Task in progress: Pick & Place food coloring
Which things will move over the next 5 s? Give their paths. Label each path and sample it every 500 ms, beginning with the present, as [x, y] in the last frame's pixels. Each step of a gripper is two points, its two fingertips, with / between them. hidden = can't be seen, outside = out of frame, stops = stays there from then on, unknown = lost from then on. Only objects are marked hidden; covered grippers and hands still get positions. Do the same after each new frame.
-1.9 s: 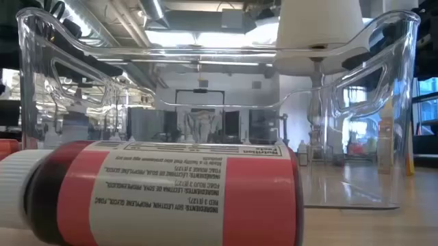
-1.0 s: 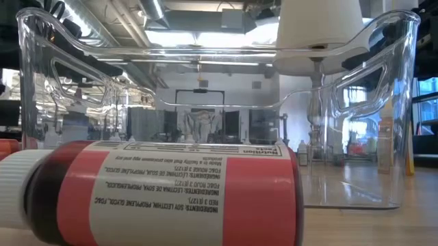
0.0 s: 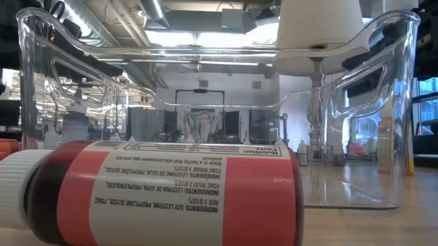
robot's right gripper: [343, 62]/[341, 64] [343, 62]/[341, 64] [343, 62]/[341, 64] [343, 62]/[341, 64] [343, 62]/[341, 64] [349, 57]/[340, 65] [351, 55]/[339, 65] [349, 46]/[338, 56] [346, 50]/[337, 59] [346, 54]/[336, 62] [346, 55]/[336, 61]

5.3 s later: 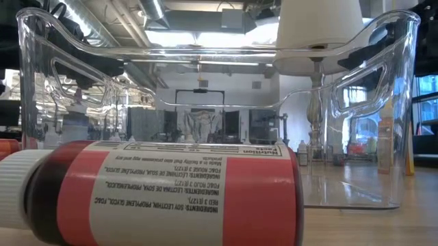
robot's left gripper: [123, 70]/[123, 64] [123, 69]/[123, 63] [132, 41]/[129, 33] [143, 32]/[139, 25] [121, 57]/[118, 50] [127, 54]/[123, 46] [128, 54]/[123, 44] [130, 56]/[125, 44] [97, 90]/[94, 83] [82, 102]/[79, 101] [78, 109]/[75, 109]

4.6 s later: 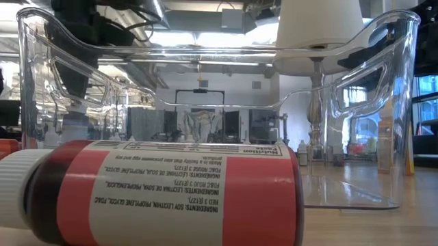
purple food coloring bottle: [75, 133] [75, 133] [75, 133] [78, 133] [81, 133] [116, 97] [156, 59] [180, 38] [192, 28] [207, 22] [209, 50]
robot's left gripper: [81, 104]/[79, 103] [78, 109]/[75, 109] [78, 109]/[76, 109] [82, 109]/[81, 109] [85, 109]/[83, 109] [108, 85]/[107, 83] [166, 16]/[164, 8] [170, 22]/[168, 15] [180, 6]/outside [189, 3]/outside [197, 21]/[192, 8]

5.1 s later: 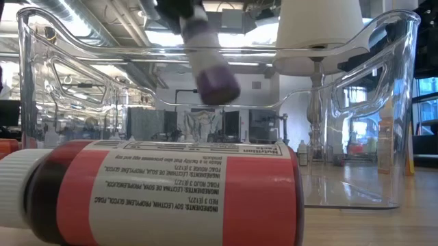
purple food coloring bottle: [207, 59] [185, 105] [149, 126] [147, 128] stops
robot's left gripper: [197, 33]/[191, 22] [183, 78]/[179, 70] [152, 95]/[148, 90] [151, 96]/[147, 90] [151, 96]/[146, 89] [156, 68]/[149, 49] [123, 37]/[129, 27] [116, 53]/[119, 46] [131, 61]/[131, 50] [136, 45]/[132, 27] [136, 53]/[130, 36]
robot's right gripper: [346, 61]/[336, 66] [346, 61]/[336, 66] [346, 61]/[336, 66] [346, 57]/[337, 69] [346, 57]/[337, 69] [346, 57]/[337, 69] [346, 57]/[337, 69] [346, 54]/[336, 62] [346, 53]/[336, 62] [360, 17]/[344, 29] [341, 9]/[328, 21]

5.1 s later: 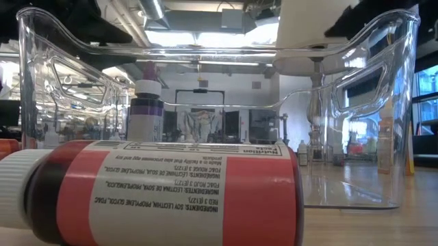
orange food coloring bottle: [393, 139] [393, 139] [393, 139] [393, 139] [393, 139] [393, 139] [393, 139] [374, 121] [326, 78] [277, 34] [282, 58]
robot's right gripper: [335, 25]/[324, 34] [354, 42]/[349, 55] [402, 91]/[404, 94] [386, 93]/[389, 96] [386, 109]/[388, 108] [390, 113]/[391, 112] [397, 126]/[397, 123] [392, 123]/[393, 122] [349, 80]/[349, 82] [285, 6]/[285, 15] [300, 20]/[292, 31]

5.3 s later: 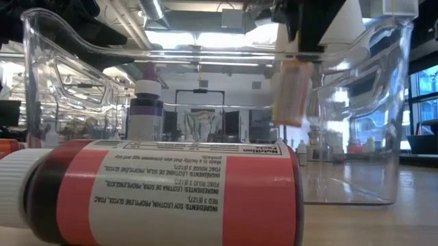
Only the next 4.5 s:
orange food coloring bottle: [293, 83] [294, 103] [296, 123] [295, 129] [293, 131] stops
robot's right gripper: [302, 60]/[295, 64] [297, 75]/[290, 78] [303, 104]/[295, 103] [303, 104]/[294, 103] [300, 92]/[292, 91] [309, 15]/[298, 19] outside outside outside outside

